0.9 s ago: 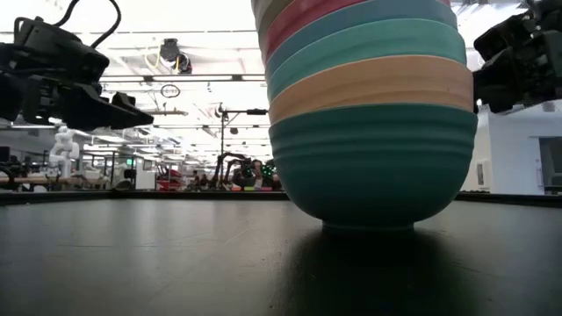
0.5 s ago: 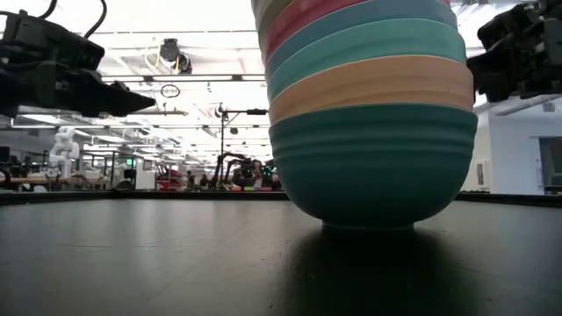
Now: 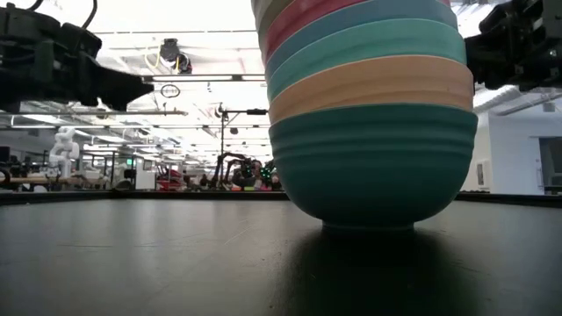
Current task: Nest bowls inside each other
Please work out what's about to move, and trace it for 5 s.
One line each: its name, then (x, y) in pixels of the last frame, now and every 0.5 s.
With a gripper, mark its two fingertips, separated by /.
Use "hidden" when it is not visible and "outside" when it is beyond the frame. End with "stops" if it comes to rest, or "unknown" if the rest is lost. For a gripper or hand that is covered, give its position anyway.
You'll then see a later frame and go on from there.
left gripper: (154, 88)/(129, 97) (148, 86)/(126, 95) (143, 84)/(124, 94) (138, 82)/(121, 93) (129, 97)/(121, 90) (120, 112)/(120, 88) (127, 111)/(120, 88) (133, 110)/(120, 88) (137, 109)/(119, 87) (134, 105)/(117, 86) (131, 102)/(116, 84)
right gripper: (436, 54)/(445, 75) (438, 59)/(448, 80) (441, 64)/(450, 85) (443, 68)/(452, 90) (448, 77)/(455, 98) (452, 86)/(458, 107) (451, 83)/(457, 105) (449, 79)/(456, 103) (447, 74)/(454, 100) (444, 60)/(452, 90) (441, 46)/(450, 80)

